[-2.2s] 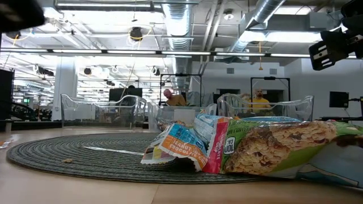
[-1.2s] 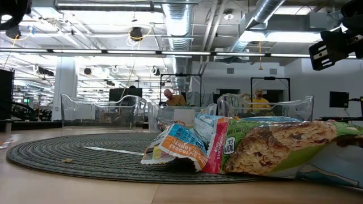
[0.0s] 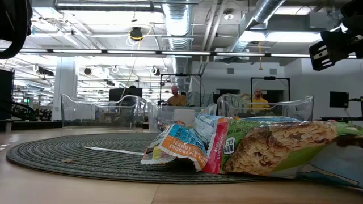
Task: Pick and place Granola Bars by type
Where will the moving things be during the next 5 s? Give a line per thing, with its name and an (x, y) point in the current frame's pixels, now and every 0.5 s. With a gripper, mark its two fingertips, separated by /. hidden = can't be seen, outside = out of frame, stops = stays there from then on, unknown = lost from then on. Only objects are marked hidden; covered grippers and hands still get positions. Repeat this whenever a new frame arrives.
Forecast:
yellow-brown wrapped granola bar: hidden hidden hidden (40, 16) (144, 41) (130, 66) (114, 70) (96, 76) (86, 96) (91, 95) (87, 101)
robot's left gripper: outside outside outside outside (149, 41)/(149, 41) (134, 71)/(134, 71) (118, 68)/(118, 68) (97, 74)/(97, 74) (87, 96)/(87, 96) (92, 95)/(92, 95) (86, 101)/(86, 101)

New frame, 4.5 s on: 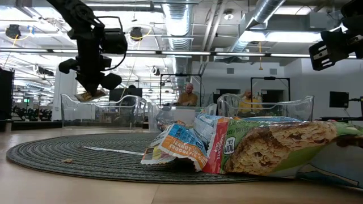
yellow-brown wrapped granola bar: (91, 95) (87, 101) (86, 104) (85, 115) (83, 123) stops
robot's left gripper: (92, 95)/(92, 95) (86, 101)/(86, 101) (86, 101)/(90, 102) (86, 102)/(90, 103) (87, 101)/(92, 103) (118, 93)/(122, 93) (158, 71)/(159, 71) (145, 62)/(139, 62) (151, 87)/(143, 88) (169, 115)/(163, 118) (177, 127)/(170, 131)

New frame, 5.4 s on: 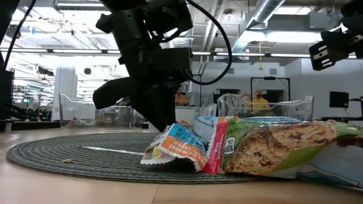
light blue and green granola bar: (196, 130) (196, 129) (197, 127) (198, 128) (199, 130) (199, 130) (199, 130) (199, 130) (199, 129) (201, 127) (204, 124)
robot's left gripper: (173, 130)/(167, 134) (170, 132)/(170, 132) (165, 134)/(165, 134) (157, 136)/(157, 136) (168, 122)/(168, 122) (191, 109)/(184, 114) (200, 125)/(189, 134) (192, 132)/(179, 141) (187, 137)/(182, 141) (188, 132)/(186, 133) (194, 129)/(193, 129)

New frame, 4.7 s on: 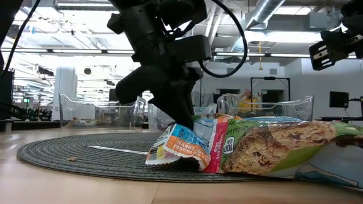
light blue and green granola bar: (202, 125) (205, 117) (196, 94) (156, 94) (122, 92) (117, 84) (112, 76) (107, 71) (104, 78) (101, 88) (94, 105)
robot's left gripper: (194, 129)/(193, 130) (202, 124)/(201, 124) (187, 100)/(186, 100) (146, 98)/(146, 98) (111, 101)/(111, 101) (97, 100)/(97, 100) (108, 85)/(109, 85) (103, 72)/(104, 72) (98, 73)/(99, 73) (98, 91)/(99, 91) (96, 106)/(97, 106)

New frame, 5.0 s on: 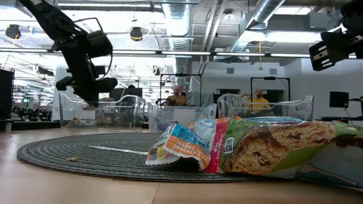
light blue and green granola bar: (94, 105) (91, 114) (93, 117) (95, 120) stops
robot's left gripper: (96, 106)/(97, 106) (92, 114)/(93, 114) (91, 113)/(96, 114) (98, 103)/(102, 103) (115, 74)/(117, 73) (126, 49)/(124, 46) (69, 37)/(57, 30) (62, 80)/(49, 75) (125, 90)/(116, 89) (167, 86)/(163, 89) (174, 85)/(171, 89)

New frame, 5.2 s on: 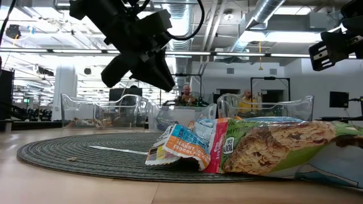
round dark woven placemat: (162, 155) (162, 155) (162, 155) (162, 155) (162, 155) (163, 155) (167, 155) (174, 154) stops
robot's left gripper: (174, 86)/(172, 90) (192, 92)/(190, 96) (206, 105)/(202, 110) (204, 110)/(195, 119) (204, 112)/(195, 121) (211, 123)/(201, 134) (212, 130)/(200, 140) (216, 134)/(205, 144) (209, 141)/(209, 142) (210, 139)/(210, 140) (216, 134)/(209, 142)

